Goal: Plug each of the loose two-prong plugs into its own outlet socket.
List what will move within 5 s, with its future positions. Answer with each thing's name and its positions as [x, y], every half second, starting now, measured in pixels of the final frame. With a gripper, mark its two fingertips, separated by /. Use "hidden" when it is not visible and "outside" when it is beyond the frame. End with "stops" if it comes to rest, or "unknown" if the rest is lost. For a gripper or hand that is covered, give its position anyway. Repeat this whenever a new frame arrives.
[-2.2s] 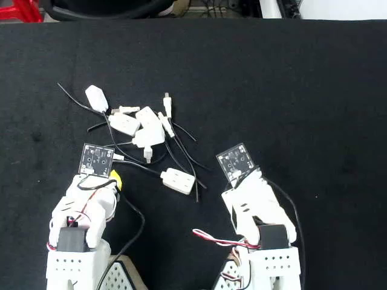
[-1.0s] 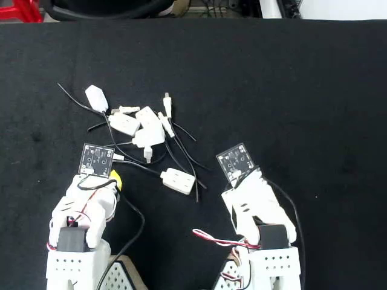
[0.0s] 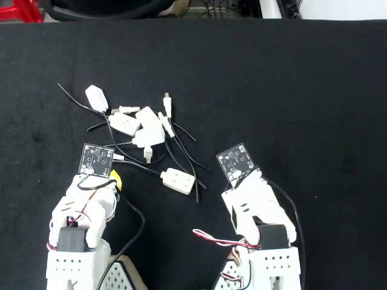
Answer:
white outlet socket with black cord: [178, 181] [178, 181] [178, 181] [178, 181] [178, 181] [178, 181] [178, 182] [179, 184] [179, 191] [178, 199] [178, 199]
left gripper: [109, 170]/[114, 170] [109, 170]/[114, 170] [109, 170]/[114, 170] [125, 173]/[129, 177] [151, 169]/[152, 188] [172, 166]/[171, 190] [178, 168]/[177, 190] [180, 172]/[179, 192] [179, 180]/[178, 200] [155, 182]/[160, 197] [108, 170]/[119, 176]
right gripper: [233, 179]/[237, 177] [233, 180]/[237, 177] [231, 182]/[235, 178] [237, 183]/[241, 179] [246, 183]/[251, 181] [252, 183]/[256, 181] [253, 183]/[257, 181] [253, 183]/[257, 181] [253, 183]/[257, 181] [253, 182]/[257, 180] [238, 176]/[243, 172]

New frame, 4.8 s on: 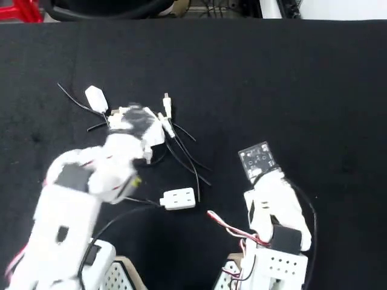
white two-prong plug with black cord: [166, 125] [166, 125] [166, 125] [166, 125] [163, 126] [174, 130] [195, 146] [220, 169] [226, 173] stops
left gripper: [125, 171]/[138, 181] [82, 168]/[89, 169] [86, 185]/[94, 187] stops
right gripper: [253, 181]/[258, 178] [215, 168]/[220, 163] [171, 125]/[181, 117] [161, 129]/[173, 121] [160, 127]/[167, 124] [171, 133]/[177, 128] [193, 142]/[199, 135] [222, 153]/[228, 144] [229, 153]/[244, 149] [226, 163]/[237, 169] [226, 165]/[235, 174]

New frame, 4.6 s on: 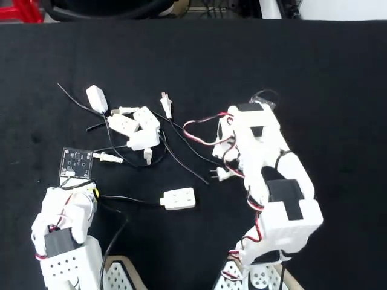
white two-prong plug with black cord: [226, 173] [226, 173] [225, 173] [224, 171] [225, 165] [232, 151] [231, 154] [229, 158] [228, 154] [228, 147] [202, 145]
left gripper: [89, 187]/[96, 188] [89, 187]/[96, 188] [89, 187]/[96, 188] [89, 187]/[96, 188] [89, 187]/[96, 188] [89, 187]/[96, 188] [89, 187]/[96, 188] [89, 187]/[96, 188] [91, 187]/[98, 189] [94, 186]/[101, 189] [106, 173]/[115, 176]
right gripper: [225, 164]/[236, 173] [226, 166]/[234, 174] [227, 166]/[233, 174] [227, 162]/[233, 168] [227, 157]/[234, 160] [228, 147]/[236, 145] [227, 151]/[234, 149] [225, 154]/[232, 152] [224, 151]/[231, 148] [222, 143]/[229, 139] [196, 144]/[203, 140]

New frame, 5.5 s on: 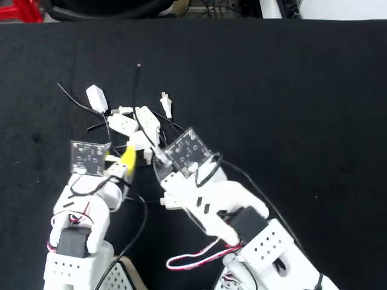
white outlet socket with black cord: [178, 199] [178, 199] [178, 199] [178, 199] [178, 199] hidden hidden hidden hidden [175, 188] [174, 186]
white two-prong plug with black cord: [165, 161] [161, 164] [166, 166] [172, 169] hidden hidden hidden hidden hidden hidden hidden
left gripper: [111, 143]/[132, 146] [128, 141]/[149, 148] [129, 142]/[150, 149] [130, 149]/[149, 157] [139, 172]/[152, 181] [152, 177]/[160, 193] [165, 182]/[168, 204] [173, 183]/[174, 209] [167, 173]/[175, 188] [169, 184]/[180, 202] [133, 172]/[150, 182]
right gripper: [156, 160]/[164, 154] [154, 164]/[161, 158] [159, 165]/[166, 160] [182, 165]/[189, 162] [265, 157]/[272, 156] [277, 158]/[283, 158] [288, 159]/[295, 160] [297, 160]/[303, 162] [292, 158]/[299, 159] [284, 155]/[290, 156] [245, 158]/[252, 157]

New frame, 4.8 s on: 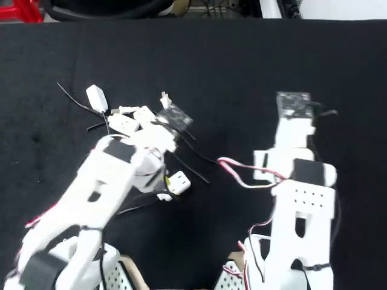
white outlet socket with black cord: [174, 186] [174, 186] [174, 186] [171, 188] [168, 190] [165, 191] [165, 191] [165, 192] stops
white two-prong plug with black cord: hidden hidden hidden hidden hidden [181, 172] [176, 176] [174, 179] [175, 181] stops
left gripper: [154, 171]/[169, 184] [102, 174]/[122, 181] [93, 188]/[107, 195] [93, 189]/[107, 196] [93, 189]/[107, 196] [93, 190]/[108, 196] [93, 190]/[108, 196] [93, 190]/[108, 196] [93, 190]/[108, 196] [101, 190]/[116, 198] [126, 185]/[141, 196]
right gripper: [274, 153]/[281, 154] [202, 164]/[209, 161] [179, 176]/[185, 173] [179, 173]/[185, 173] [179, 171]/[185, 172] [179, 169]/[185, 172] [174, 173]/[180, 176] [172, 176]/[178, 179] [172, 178]/[179, 181] [175, 185]/[184, 180] [191, 203]/[198, 188]

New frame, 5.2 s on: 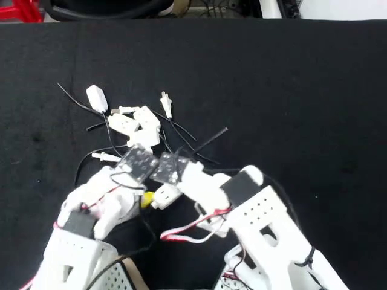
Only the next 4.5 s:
white outlet socket with black cord: [166, 194] [168, 193] [169, 193] [169, 193] [169, 193] [169, 193] [169, 193] [169, 192] [142, 183] [102, 161]
white two-prong plug with black cord: [175, 183] [177, 182] [177, 182] [177, 182] [178, 182] [178, 182] [178, 182] [178, 182] [149, 172] hidden
white tapered socket with black cord: [97, 98] [97, 98] [97, 98] [97, 98] [97, 98] [97, 98] [97, 98] [97, 98] [96, 94] [93, 86]
left gripper: [139, 182]/[154, 194] [160, 179]/[172, 190] [158, 187]/[167, 202] [154, 195]/[165, 219] [154, 192]/[173, 216] [156, 189]/[177, 211] [157, 188]/[175, 207] [158, 188]/[173, 206] [131, 184]/[145, 196] [92, 167]/[107, 173]
right gripper: [200, 213]/[205, 193] [231, 203]/[235, 184] [230, 201]/[235, 182] [229, 197]/[236, 179] [232, 196]/[240, 178] [230, 193]/[240, 176] [223, 188]/[235, 172] [223, 188]/[235, 172] [223, 188]/[235, 172] [213, 184]/[225, 169]

